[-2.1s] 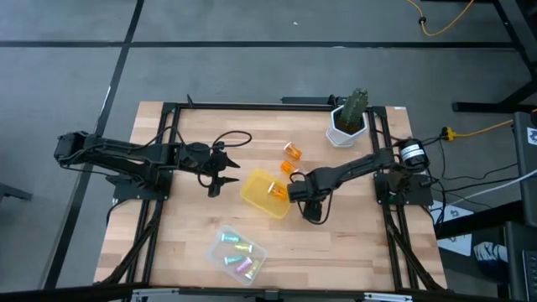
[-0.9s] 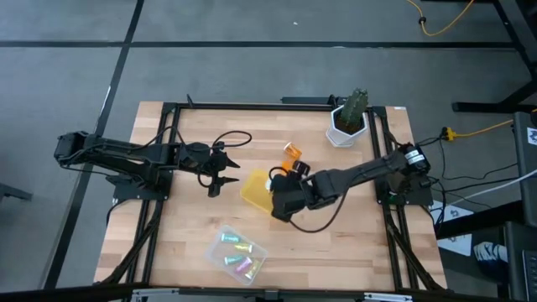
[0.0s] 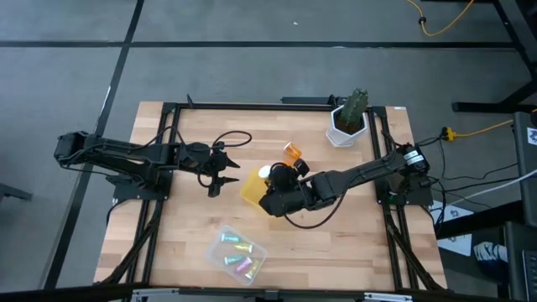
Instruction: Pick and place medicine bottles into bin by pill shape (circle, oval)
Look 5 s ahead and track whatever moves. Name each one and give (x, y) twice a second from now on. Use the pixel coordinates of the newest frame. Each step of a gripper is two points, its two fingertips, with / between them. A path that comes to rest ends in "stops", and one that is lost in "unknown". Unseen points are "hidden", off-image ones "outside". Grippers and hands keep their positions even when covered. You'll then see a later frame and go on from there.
orange pill bottle with white cap: (268, 178) (266, 179) (258, 192) (256, 198) stops
robot's right gripper: (266, 182)/(275, 173) (263, 182)/(273, 173) (262, 180)/(274, 169) (266, 180)/(277, 169) (276, 175)/(288, 165) (291, 161)/(303, 154) (289, 156)/(300, 150) (292, 155)/(302, 149) (289, 156)/(300, 151) (290, 154)/(300, 149) (285, 154)/(293, 150)

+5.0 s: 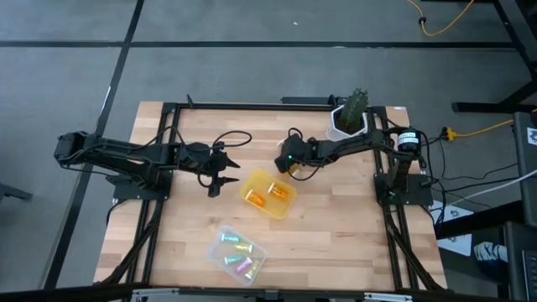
orange pill bottle with white cap: (286, 149) (274, 151) (265, 166) (261, 177) (260, 186) (259, 192) (259, 194) (258, 192) (258, 190) (259, 187) (259, 185)
robot's right gripper: (285, 154)/(293, 150) (273, 154)/(281, 148) (262, 176)/(267, 167) (261, 186)/(265, 176) (261, 195)/(264, 185) (262, 202)/(264, 191) (261, 202)/(262, 191) (259, 201)/(260, 190) (258, 194)/(261, 181) stops

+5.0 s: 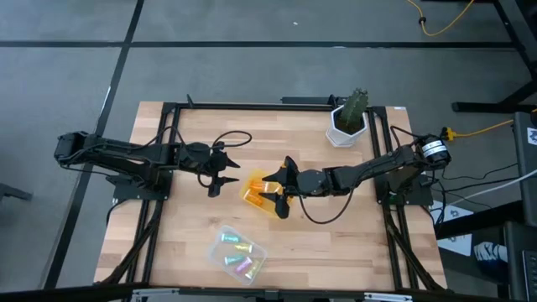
orange pill bottle with white cap: (289, 169) (289, 169) (289, 169) (289, 169) hidden hidden (284, 157) (270, 179) (267, 188) (264, 195) (264, 195)
robot's right gripper: (259, 194)/(262, 180) (281, 172)/(291, 165) (288, 169)/(298, 163) (288, 170)/(298, 163) (290, 168)/(300, 162) (292, 164)/(298, 160) (278, 160)/(285, 155) (264, 183)/(268, 176) (264, 188)/(269, 178) (264, 188)/(269, 178) (268, 173)/(275, 165)

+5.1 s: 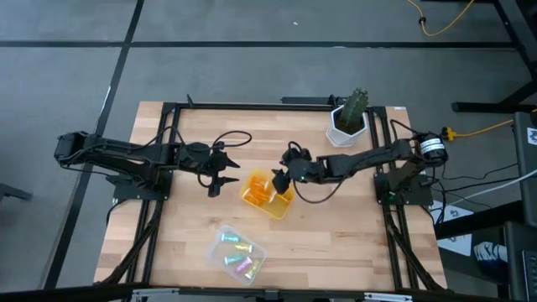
robot's left gripper: (240, 168)/(239, 180) (240, 168)/(239, 180) (240, 168)/(239, 180) (244, 159)/(243, 171) (228, 154)/(229, 166) (216, 152)/(218, 163) (213, 153)/(215, 164) (214, 158)/(214, 169) (216, 167)/(215, 179) stops
robot's right gripper: (272, 171)/(279, 164) (279, 167)/(287, 161) (279, 164)/(287, 157) (284, 151)/(290, 142) (299, 143)/(306, 133) (301, 138)/(307, 128) (299, 134)/(306, 124) (297, 131)/(305, 121) (295, 137)/(301, 127) (292, 134)/(298, 124) (286, 150)/(289, 139)

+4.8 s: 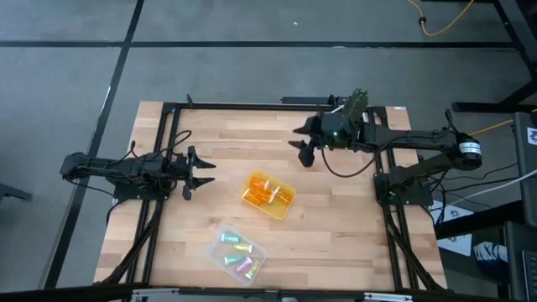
robot's right gripper: (289, 142)/(294, 132) (282, 164)/(283, 152) (289, 189)/(287, 177) (310, 193)/(307, 181) (335, 196)/(329, 184) (345, 198)/(338, 186) (347, 203)/(340, 191) stops

